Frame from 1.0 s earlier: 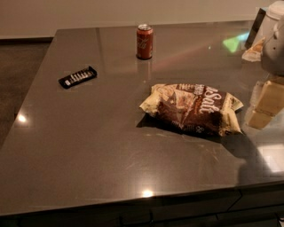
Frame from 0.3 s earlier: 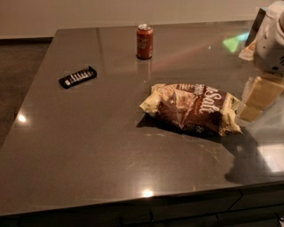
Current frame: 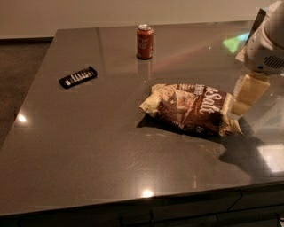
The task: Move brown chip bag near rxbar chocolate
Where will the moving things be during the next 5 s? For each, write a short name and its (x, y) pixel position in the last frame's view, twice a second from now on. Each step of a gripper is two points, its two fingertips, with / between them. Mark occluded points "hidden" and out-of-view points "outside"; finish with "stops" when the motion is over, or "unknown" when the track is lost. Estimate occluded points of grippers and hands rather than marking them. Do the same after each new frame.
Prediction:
brown chip bag: (192, 109) (192, 109) (192, 110) (190, 109) (183, 104) (172, 98) (159, 90) (143, 83) (127, 77) (121, 76) (115, 75)
robot gripper with tan fingers: (232, 117)/(229, 108) (224, 118)/(223, 106) (219, 121)/(218, 107) (214, 120)/(214, 108) (207, 112)/(207, 105) (195, 102)/(196, 98) (178, 91)/(179, 88) (161, 84)/(162, 81) (144, 78)/(146, 76) (137, 77)/(139, 74) (131, 75)/(133, 72)

